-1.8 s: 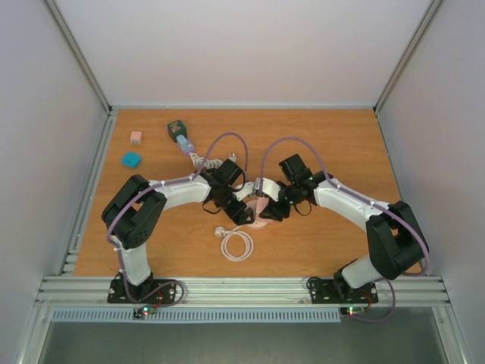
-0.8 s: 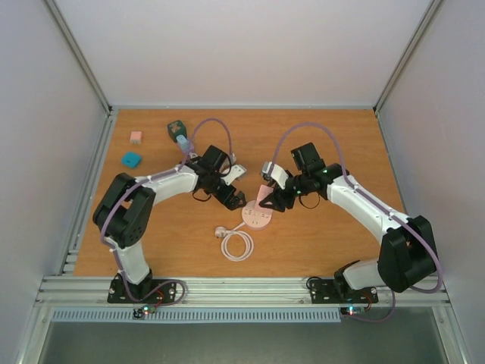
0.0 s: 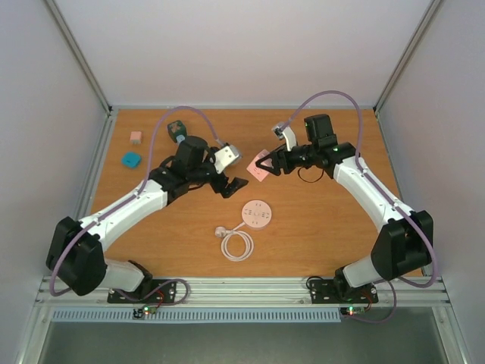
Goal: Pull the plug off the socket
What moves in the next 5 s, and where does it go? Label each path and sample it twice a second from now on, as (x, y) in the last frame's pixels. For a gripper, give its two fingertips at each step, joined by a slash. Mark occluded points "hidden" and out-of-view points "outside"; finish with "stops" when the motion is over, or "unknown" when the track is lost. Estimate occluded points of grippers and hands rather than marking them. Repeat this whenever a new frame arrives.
large pink cube adapter: (261, 165) (258, 164) (234, 163) (210, 163) (182, 165) (143, 177) (126, 180) stops
round pink socket with cord: (257, 215) (257, 215) (257, 215) (257, 215) (257, 215) (257, 215) (257, 215) (257, 215) (257, 215) (260, 214) (285, 207)
robot's left gripper: (234, 158)/(248, 182) (251, 156)/(266, 180) (255, 154)/(266, 171) (230, 154)/(243, 167) (178, 164)/(193, 171) (135, 183)/(151, 184) (120, 178)/(136, 179) (113, 177)/(138, 178) (112, 158)/(137, 161) (117, 150)/(143, 156) (127, 150)/(152, 158)
robot's right gripper: (258, 167)/(265, 154) (256, 162)/(263, 151) (255, 162)/(261, 153) (257, 159)/(268, 145) (258, 168)/(269, 150) (253, 191)/(262, 171) (245, 208)/(251, 187) (239, 220)/(241, 199) (234, 234)/(232, 217) (237, 237)/(233, 223) (255, 226)/(252, 215)

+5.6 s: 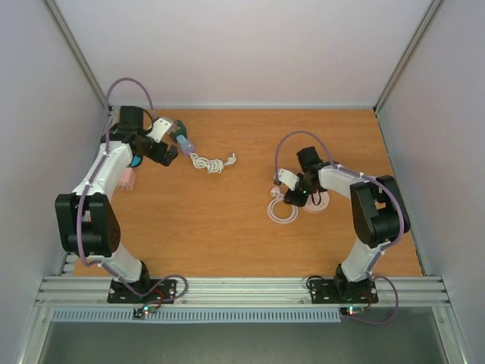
round pink socket with cord: (315, 199) (334, 191) (343, 182) (347, 178) stops
purple power strip: (182, 141) hidden hidden hidden hidden hidden (212, 179) (227, 191) stops
dark green cube adapter: (177, 130) (177, 130) hidden hidden (177, 131) (189, 145) (207, 166) (224, 179) (222, 182) stops
light blue plug: (183, 141) hidden hidden hidden hidden hidden hidden hidden (230, 194) stops
robot's left gripper: (158, 140)/(179, 154) (199, 145)/(214, 164) (207, 153)/(217, 171) (208, 155)/(213, 173) (213, 165)/(215, 177) (227, 181)/(227, 191) (248, 205)/(249, 214) (269, 215)/(271, 226) (264, 186)/(271, 205) (219, 146)/(233, 163) (182, 134)/(205, 144)
robot's right gripper: (287, 202)/(287, 193) (310, 179)/(313, 170) (325, 164)/(328, 156) (328, 157)/(334, 146) (324, 154)/(332, 142) (323, 146)/(331, 134) (322, 146)/(330, 134) (321, 148)/(329, 137) (317, 152)/(325, 140) (283, 171)/(290, 157) (249, 195)/(253, 178)

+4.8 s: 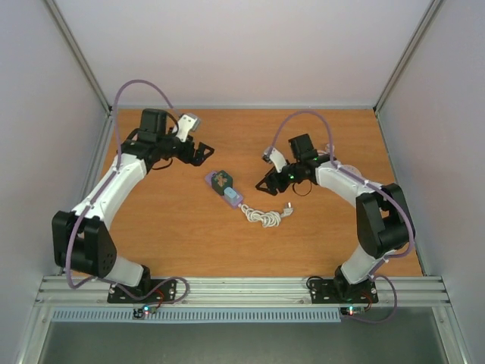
purple power strip: (224, 190) (224, 190) (223, 190) (222, 193) (227, 205) (233, 218) (236, 224) stops
dark green cube adapter: (221, 182) (221, 182) (220, 182) (219, 186) (225, 199) (233, 213) (236, 220) stops
light blue plug: (230, 194) (230, 194) (229, 193) (229, 196) (237, 207) (247, 220) (250, 226) stops
robot's left gripper: (195, 137)/(214, 150) (175, 132)/(200, 141) (172, 133)/(197, 142) (175, 140)/(199, 151) (195, 158)/(207, 180) (220, 193)/(219, 217) (236, 207)/(232, 229) (238, 210)/(236, 227) stops
robot's right gripper: (258, 190)/(263, 174) (236, 205)/(239, 187) (228, 204)/(229, 192) (228, 201)/(228, 193) (237, 213)/(237, 205) (249, 229)/(247, 220) (251, 233)/(249, 224) stops

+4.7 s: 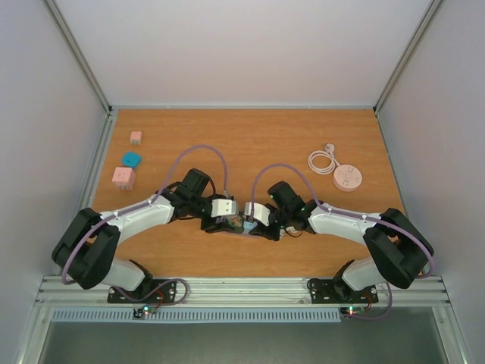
dark green cube adapter: (234, 222) (234, 222) (233, 221) (231, 214) (198, 187) (158, 182) (132, 196) (125, 202) stops
robot's left gripper: (237, 212)/(235, 229) (236, 213)/(236, 230) (235, 211)/(235, 228) (232, 205)/(233, 223) (198, 173)/(204, 190) (153, 172)/(159, 187) (131, 187)/(136, 202) (124, 191)/(128, 207) (125, 194)/(130, 209) (132, 194)/(138, 213) (147, 182)/(154, 203)

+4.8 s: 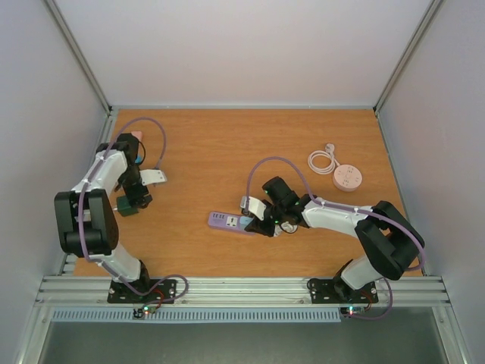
purple power strip: (232, 223) (232, 223) (232, 223) (232, 223) (232, 223) (232, 224) (226, 223) (221, 222) (216, 221) stops
light blue plug: (246, 221) (246, 221) (246, 221) (246, 221) (246, 222) (244, 222) (240, 221) (235, 220) (230, 220) stops
robot's left gripper: (141, 186)/(148, 206) (162, 180)/(167, 202) (207, 184)/(205, 208) (233, 204)/(229, 224) (247, 212)/(243, 229) (249, 215)/(246, 228) (246, 219)/(245, 226) (234, 215)/(233, 222) (229, 216)/(228, 223) stops
robot's right gripper: (247, 230)/(246, 221) (246, 232)/(245, 212) (256, 233)/(256, 210) (257, 237)/(255, 214) (257, 238)/(255, 217) (257, 237)/(255, 217) (255, 234)/(253, 213) (245, 228)/(244, 205) (238, 232)/(239, 209) (236, 235)/(236, 212) (233, 232)/(232, 216)

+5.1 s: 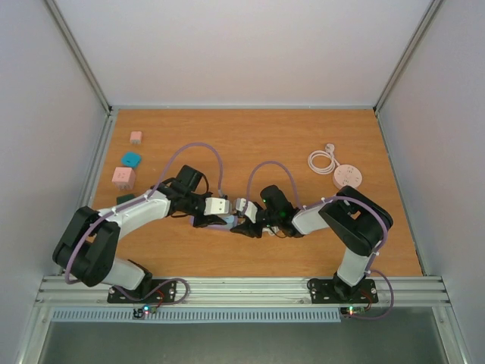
light blue plug: (227, 220) (228, 219) (226, 217) (204, 212) (167, 214) (143, 226) (135, 230) stops
robot's left gripper: (229, 215)/(228, 223) (229, 215)/(228, 222) (229, 213)/(228, 221) (205, 206)/(205, 213) (165, 206)/(167, 213) (142, 221)/(144, 226) (135, 222)/(137, 228) (133, 214)/(137, 226) (143, 206)/(149, 221) (160, 196)/(164, 213) (164, 194)/(169, 211)
robot's right gripper: (233, 230)/(232, 217) (233, 230)/(232, 217) (233, 230)/(232, 217) (233, 230)/(232, 217) (233, 230)/(232, 216) (233, 231)/(231, 217) (233, 231)/(231, 216) (234, 234)/(233, 214) (233, 228)/(231, 206) (252, 232)/(248, 211) (261, 218)/(260, 208)

